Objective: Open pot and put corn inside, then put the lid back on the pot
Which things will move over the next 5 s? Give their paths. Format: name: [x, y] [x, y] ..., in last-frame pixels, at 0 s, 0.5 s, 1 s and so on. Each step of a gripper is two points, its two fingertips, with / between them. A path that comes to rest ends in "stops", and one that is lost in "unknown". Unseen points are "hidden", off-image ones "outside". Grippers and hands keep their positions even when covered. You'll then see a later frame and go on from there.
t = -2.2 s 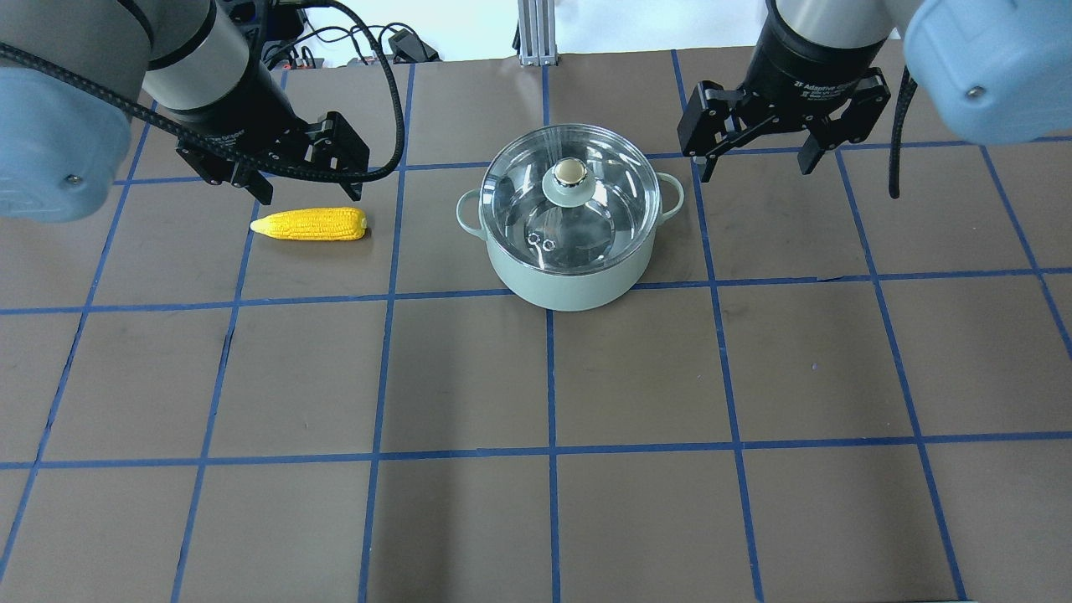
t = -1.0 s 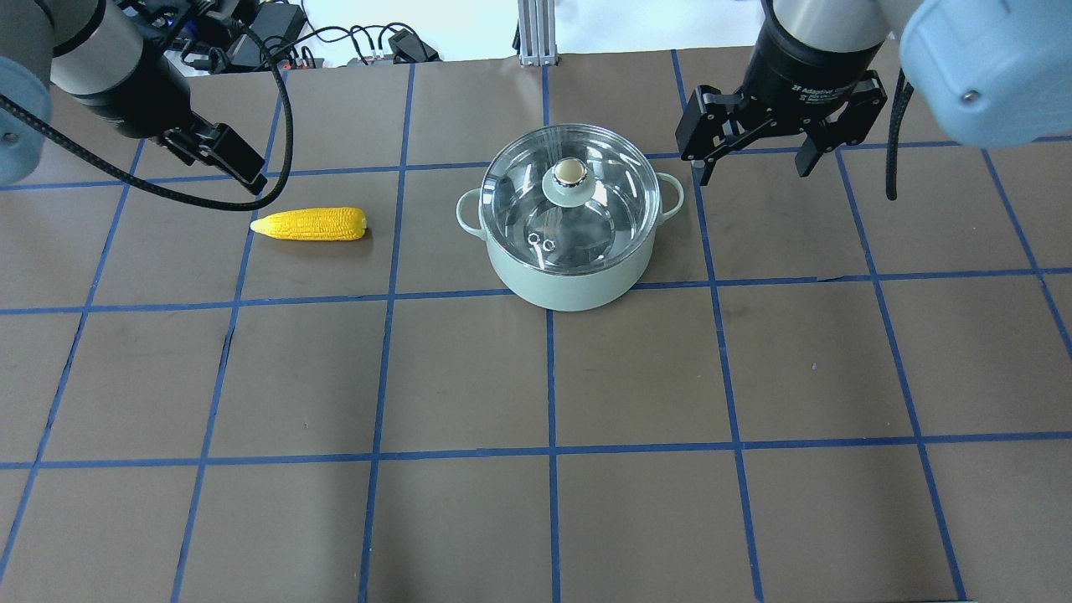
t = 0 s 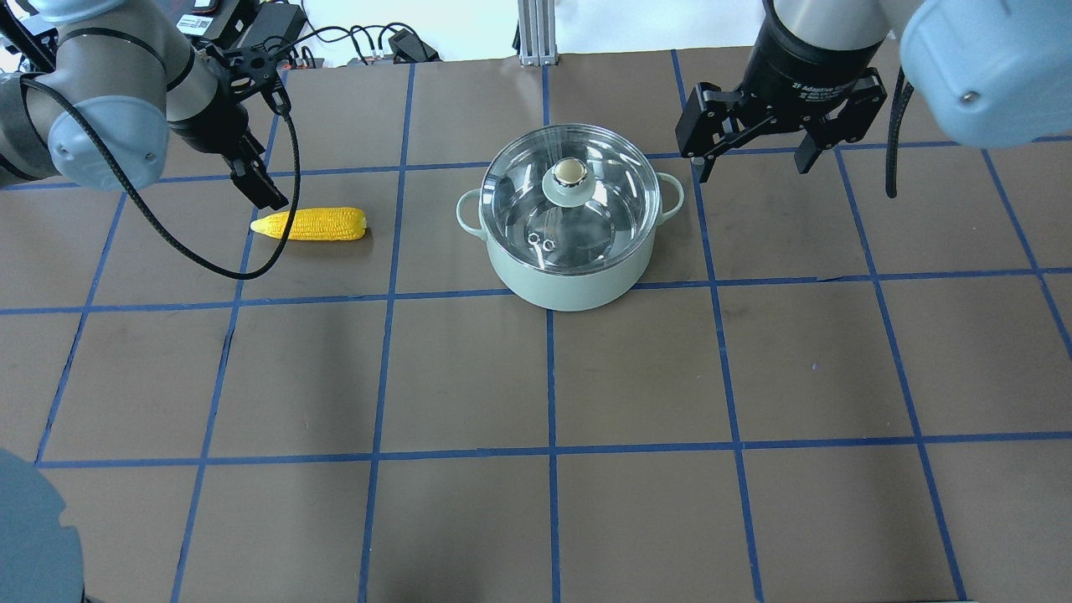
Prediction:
yellow corn cob: [312, 224] [312, 224] [312, 224] [312, 224] [312, 224] [308, 220] [283, 199] [260, 171] [258, 152] [313, 137] [422, 144]
glass pot lid with knob: [569, 198] [569, 198] [569, 198] [569, 198] [569, 198] [569, 198] [569, 198] [568, 198] [569, 190] [613, 168] [716, 167]
robot's left gripper: [258, 156]/[281, 204] [271, 175]/[284, 222] [283, 184]/[292, 230] [292, 192]/[299, 237] [297, 201]/[304, 244] [300, 213]/[303, 239] [270, 192]/[272, 215] [244, 161]/[246, 182] [243, 144]/[246, 167] [297, 125]/[299, 149] [432, 135]/[436, 160]
robot's right gripper: [704, 174]/[795, 167] [689, 141]/[776, 134] [626, 119]/[703, 116] [557, 145]/[624, 149] [542, 160]/[606, 165] [541, 169]/[601, 174] [545, 172]/[598, 175] [552, 167]/[586, 170] [553, 160]/[587, 162] [586, 127]/[625, 129] [737, 109]/[783, 108]

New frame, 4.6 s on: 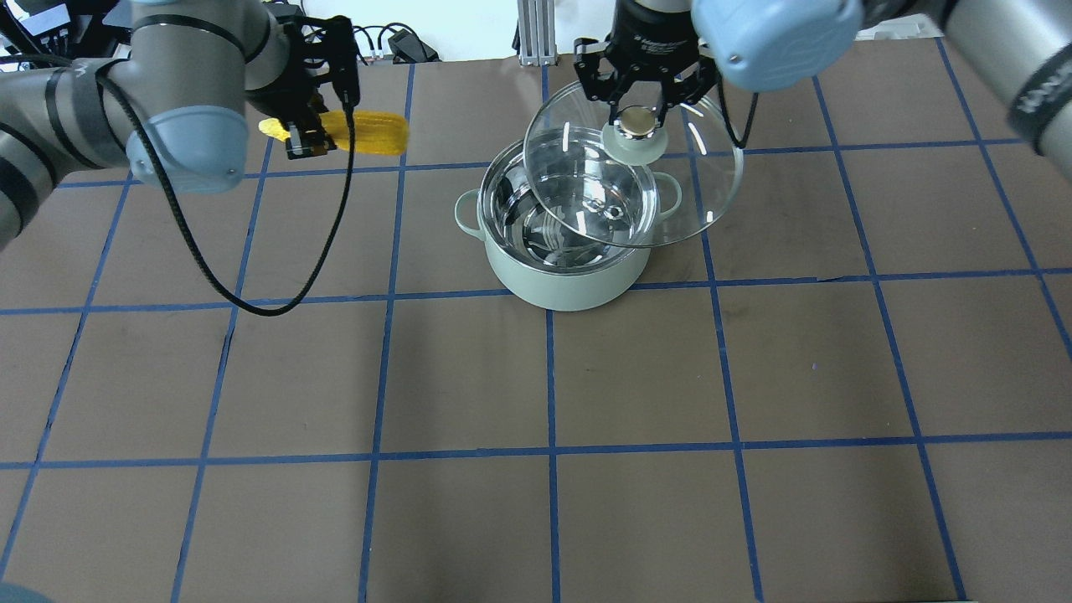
yellow corn cob: [337, 132] [449, 147] [531, 162] [544, 179] [556, 195] [565, 208] [571, 220] stops
glass pot lid with knob: [633, 161] [743, 169] [819, 175] [819, 176] [819, 177] [817, 176] [813, 174] [717, 161] [605, 185] [580, 195] [563, 201]
robot's left gripper: [332, 122]/[334, 146] [453, 142]/[459, 167] [524, 156]/[531, 180] [543, 185]/[550, 207] [544, 197]/[552, 218] [537, 171]/[556, 226] [491, 144]/[518, 206] [400, 138]/[443, 188] [303, 149]/[368, 170] [262, 181]/[338, 181] [247, 200]/[327, 194]
robot's right gripper: [617, 119]/[657, 121] [769, 110]/[816, 109] [801, 126]/[848, 124] [800, 128]/[847, 126] [800, 127]/[847, 126] [800, 127]/[847, 126] [795, 126]/[842, 124] [707, 119]/[749, 117] [588, 148]/[626, 147] [548, 167]/[583, 166] [546, 173]/[580, 172]

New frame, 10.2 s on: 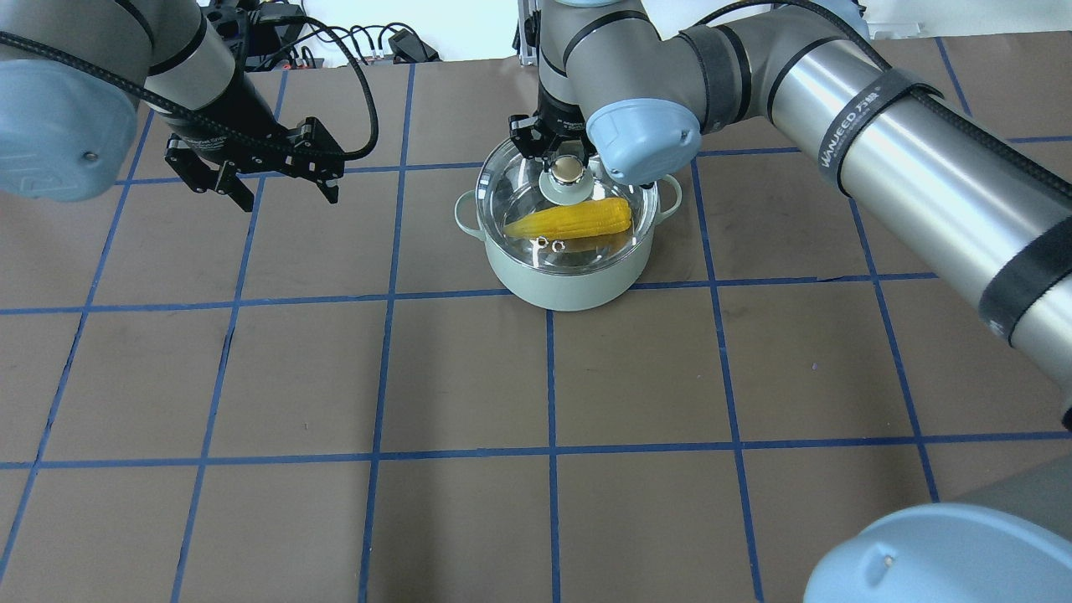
robot's right gripper: [550, 166]/[582, 163] [551, 167]/[583, 165] [552, 168]/[583, 166] [550, 163]/[581, 161] [552, 170]/[582, 167] [552, 171]/[582, 168] [542, 161]/[605, 155] [628, 143]/[703, 136] [726, 169]/[810, 163] [744, 192]/[834, 185] [743, 191]/[833, 184]

